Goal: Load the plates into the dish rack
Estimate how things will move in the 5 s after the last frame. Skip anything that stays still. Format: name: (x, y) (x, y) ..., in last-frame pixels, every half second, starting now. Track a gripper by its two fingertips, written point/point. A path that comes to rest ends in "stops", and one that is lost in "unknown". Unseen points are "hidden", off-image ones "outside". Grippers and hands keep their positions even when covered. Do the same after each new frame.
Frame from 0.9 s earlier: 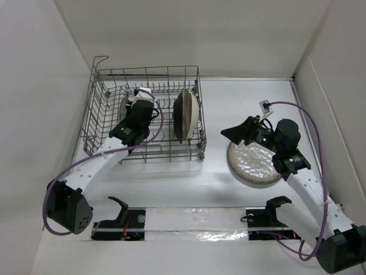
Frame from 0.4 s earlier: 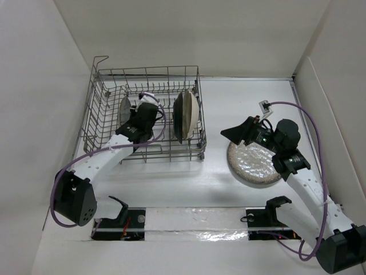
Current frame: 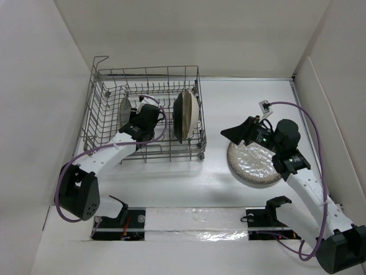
large speckled plate: (257, 157) (257, 157) (257, 157) (257, 157) (255, 154) (250, 147) (244, 140) (244, 140) (243, 138) (253, 129) (253, 106)
robot's left gripper: (131, 125)/(138, 126) (128, 112)/(146, 113) (154, 100)/(156, 100) (171, 121)/(175, 124) (168, 123)/(174, 128) (170, 122)/(176, 126) (173, 122)/(179, 125) (171, 121)/(177, 125) (169, 120)/(175, 124) (181, 123)/(182, 124) (208, 115)/(211, 117)
robot's right gripper: (221, 131)/(227, 130) (224, 130)/(229, 130) (263, 141)/(263, 142) (294, 148)/(301, 165) (279, 156)/(287, 173) (272, 137)/(276, 151) (272, 138)/(276, 150) (268, 144)/(272, 151) (266, 147)/(266, 147) (275, 140)/(275, 140) (277, 120)/(277, 120)

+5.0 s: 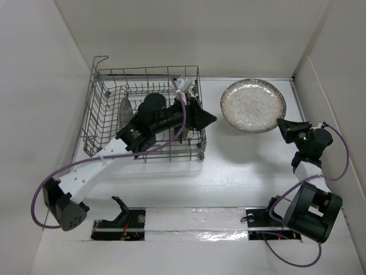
large speckled plate: (253, 106) (254, 96) (250, 97) (243, 97) (213, 93) (160, 76) (140, 102) (145, 107) (149, 109) (151, 112) (152, 112)
robot's left gripper: (210, 114)/(216, 117) (214, 94)/(230, 97) (221, 97)/(227, 97) (222, 90)/(225, 90) (196, 83)/(198, 83) (131, 63)/(134, 63) (118, 90)/(121, 89) (126, 94)/(129, 93) (138, 98)/(142, 98) (139, 99)/(143, 99) (146, 92)/(159, 94)
robot's right gripper: (278, 118)/(278, 119) (283, 106)/(282, 107) (277, 104)/(276, 105) (273, 100)/(272, 101) (264, 93)/(259, 99) (262, 95)/(258, 101) (254, 104)/(257, 108) (249, 106)/(254, 111) (249, 107)/(253, 112) (247, 108)/(251, 113) (244, 108)/(249, 113)

